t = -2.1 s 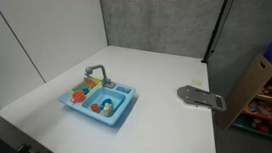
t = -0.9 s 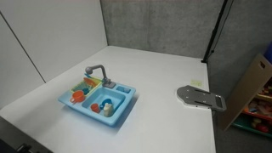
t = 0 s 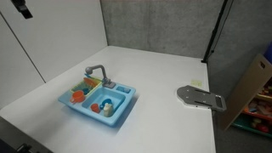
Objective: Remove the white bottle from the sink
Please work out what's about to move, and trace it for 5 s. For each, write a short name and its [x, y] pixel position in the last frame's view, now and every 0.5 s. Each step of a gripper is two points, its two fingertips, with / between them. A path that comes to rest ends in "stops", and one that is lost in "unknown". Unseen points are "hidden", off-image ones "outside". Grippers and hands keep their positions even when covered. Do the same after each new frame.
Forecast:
gripper: [29, 18]/[23, 13] [49, 28]/[47, 21] [68, 40]/[68, 33] [84, 54]/[83, 46] [89, 62]/[88, 53] [89, 62]/[87, 53] [95, 62]/[94, 53] [105, 67]/[103, 58] [112, 74]/[110, 65] [116, 82]/[113, 72] [115, 93]/[111, 82]

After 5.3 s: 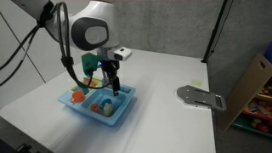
white bottle: [108, 110] [108, 110] [108, 110] [108, 110] [108, 110] [108, 110] [108, 110] [108, 110] [108, 109] [108, 106] [107, 99]
gripper: [116, 96]/[111, 85] [115, 96]/[111, 86] [114, 100]/[108, 90] [114, 105]/[106, 95] [112, 108]/[103, 99] [111, 107]/[101, 99] [111, 109]/[101, 101] [111, 109]/[105, 104] [111, 108]/[108, 105] [112, 105]/[109, 102] [111, 97]/[108, 94]

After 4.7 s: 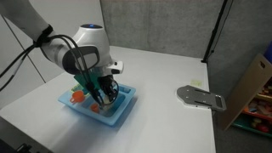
white bottle: [107, 103] [107, 96] [114, 97] [122, 100] [130, 104] [136, 108] [138, 114] [142, 119] [146, 120] [147, 120] [148, 121]
gripper: [111, 101]/[108, 98] [111, 94]/[108, 91] [118, 95]/[115, 91] [127, 99]/[124, 95] [132, 105]/[130, 100] [139, 108]/[137, 103] [141, 115]/[140, 110] [145, 121]/[144, 116] [150, 120]/[148, 115] [151, 121]/[149, 116] [152, 122]/[150, 115]

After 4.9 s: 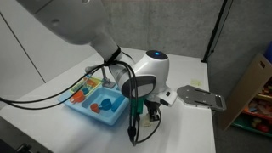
gripper: [151, 121]/[150, 116] [153, 124]/[149, 111] [151, 123]/[146, 108] [149, 114]/[143, 100] [140, 109]/[133, 96] [129, 107]/[120, 96] [113, 105]/[102, 95] [101, 101]/[89, 93] [100, 101]/[88, 93] [97, 98]/[84, 91] [87, 90]/[73, 82]

